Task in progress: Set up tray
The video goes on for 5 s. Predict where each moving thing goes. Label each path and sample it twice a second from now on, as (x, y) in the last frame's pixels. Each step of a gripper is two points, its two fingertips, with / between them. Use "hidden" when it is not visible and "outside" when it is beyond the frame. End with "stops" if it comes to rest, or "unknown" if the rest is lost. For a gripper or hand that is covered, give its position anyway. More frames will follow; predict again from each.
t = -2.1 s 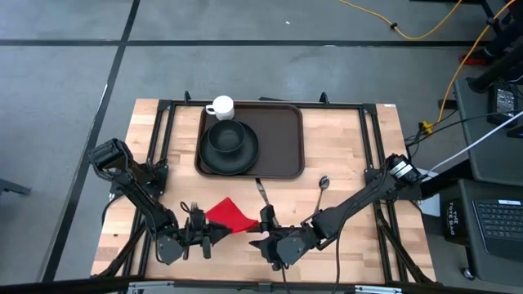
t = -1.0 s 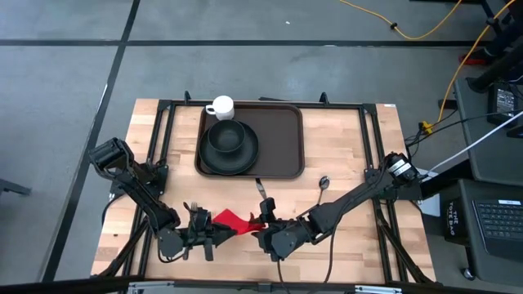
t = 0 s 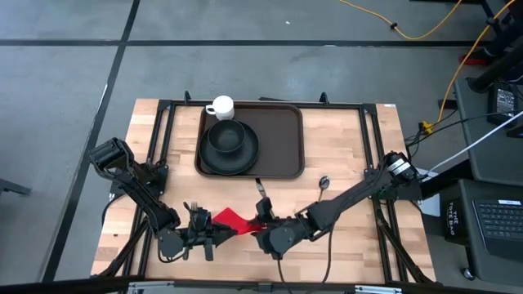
red napkin: (236, 222) (237, 222) (237, 222) (237, 222) (238, 222) (240, 221) (241, 220) (250, 206) (261, 169) (269, 135) (276, 118)
robot's left gripper: (237, 231)/(237, 231) (237, 230)/(237, 230) (236, 227)/(236, 228) (237, 229)/(237, 229) (237, 229)/(237, 229) (237, 229)/(237, 229) (237, 230)/(237, 234) (231, 219)/(232, 225) (226, 203)/(226, 204) (221, 195)/(221, 195) (230, 195)/(230, 195)
robot's right gripper: (251, 234)/(248, 223) (253, 231)/(250, 221) (253, 232)/(251, 225) (252, 228)/(250, 222) (250, 222)/(249, 216) (249, 220)/(249, 219) (250, 220)/(250, 219) (261, 204)/(261, 203) (266, 161)/(266, 160) (274, 128)/(274, 127) (282, 109)/(282, 109)

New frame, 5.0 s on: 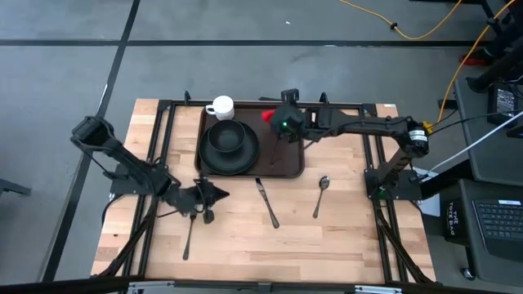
red napkin: (276, 118) (281, 114) (281, 118) (279, 119) (277, 120) (276, 123) (276, 126) (275, 128) (276, 130) stops
robot's left gripper: (230, 195)/(230, 195) (234, 180)/(234, 180) stops
robot's right gripper: (282, 109)/(282, 109) (285, 99)/(285, 98) (284, 106)/(283, 105) (281, 110)/(281, 110) (278, 113)/(278, 112) (283, 121)/(282, 120) (283, 131)/(282, 130) (282, 135)/(282, 134) (283, 136)/(283, 136) (282, 141)/(281, 138) (281, 146)/(280, 140)

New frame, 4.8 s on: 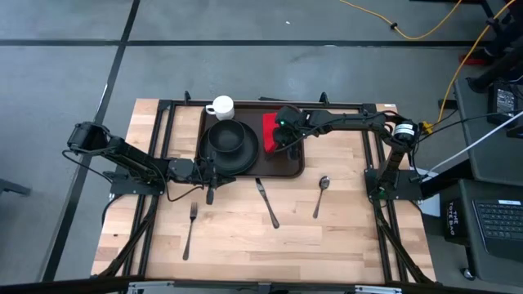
robot's left gripper: (236, 179)/(236, 180) (236, 179)/(236, 180) (236, 179)/(236, 179) (233, 177)/(232, 177) (224, 178)/(224, 178) (217, 178)/(217, 179) (213, 197)/(213, 197) (202, 207)/(202, 212) (196, 193)/(195, 203) (193, 200)/(192, 209) (196, 201)/(194, 211)
robot's right gripper: (281, 145)/(280, 139) (281, 147)/(280, 141) (280, 151)/(280, 145) (280, 138)/(280, 132) (280, 148)/(280, 147) (283, 156)/(283, 155) (278, 159)/(278, 158) (277, 159)/(277, 159) (276, 172)/(276, 172) stops

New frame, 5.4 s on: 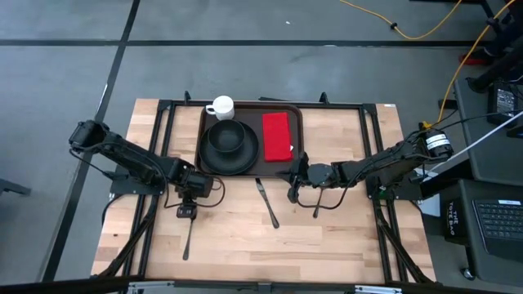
metal fork: (190, 231) (190, 231) (190, 233) (194, 234) (198, 235) (206, 222) (222, 187) (237, 157) (252, 134) (266, 119) (271, 117)
robot's left gripper: (196, 201)/(194, 210) (196, 204)/(194, 213) (195, 206)/(193, 214) (196, 206)/(194, 210) (194, 210)/(194, 211) (207, 203)/(207, 203) (220, 172)/(220, 172) (230, 139)/(230, 139) (238, 117)/(238, 117) (242, 112)/(242, 112) (246, 112)/(246, 112)
robot's right gripper: (276, 175)/(276, 174) (275, 175)/(276, 174) (275, 175)/(276, 174) (275, 175)/(276, 174) (275, 175)/(275, 174) (276, 175)/(276, 175) (277, 178)/(277, 177) (274, 159)/(275, 158) (269, 151)/(270, 150) (270, 146)/(272, 141) (269, 134)/(271, 129)

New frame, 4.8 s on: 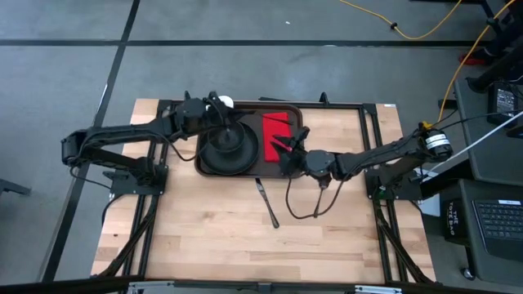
robot's left gripper: (245, 112)/(245, 112) (245, 111)/(245, 111) (245, 109)/(245, 110) (247, 110)/(247, 110) (250, 110)/(250, 110) (250, 110)/(250, 110) (250, 110)/(250, 110) (251, 113)/(251, 115) (248, 119)/(250, 127) (233, 137)/(234, 143) (221, 145)/(221, 148)
robot's right gripper: (271, 142)/(273, 136) (264, 130)/(266, 125) (265, 121)/(268, 116) (267, 116)/(270, 112) (269, 113)/(272, 108) (270, 111)/(271, 109) (270, 111)/(270, 111) (270, 112)/(270, 112) (272, 114)/(272, 113) (274, 121)/(274, 120) (273, 122)/(274, 122)

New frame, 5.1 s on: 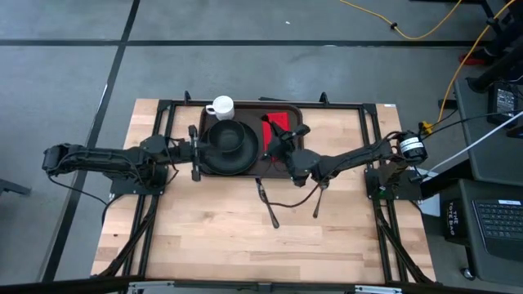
metal fork: (266, 121) (265, 120) (270, 122) (274, 128) (273, 132) (273, 134) stops
robot's left gripper: (221, 148)/(221, 151) (220, 159)/(220, 162) stops
robot's right gripper: (271, 123)/(272, 122) (263, 123)/(264, 122) (273, 122)/(274, 121) (272, 125)/(274, 125) (270, 132)/(272, 131) (270, 133)/(272, 133) (274, 134)/(275, 134) (275, 133)/(276, 133) (273, 131)/(274, 130) stops

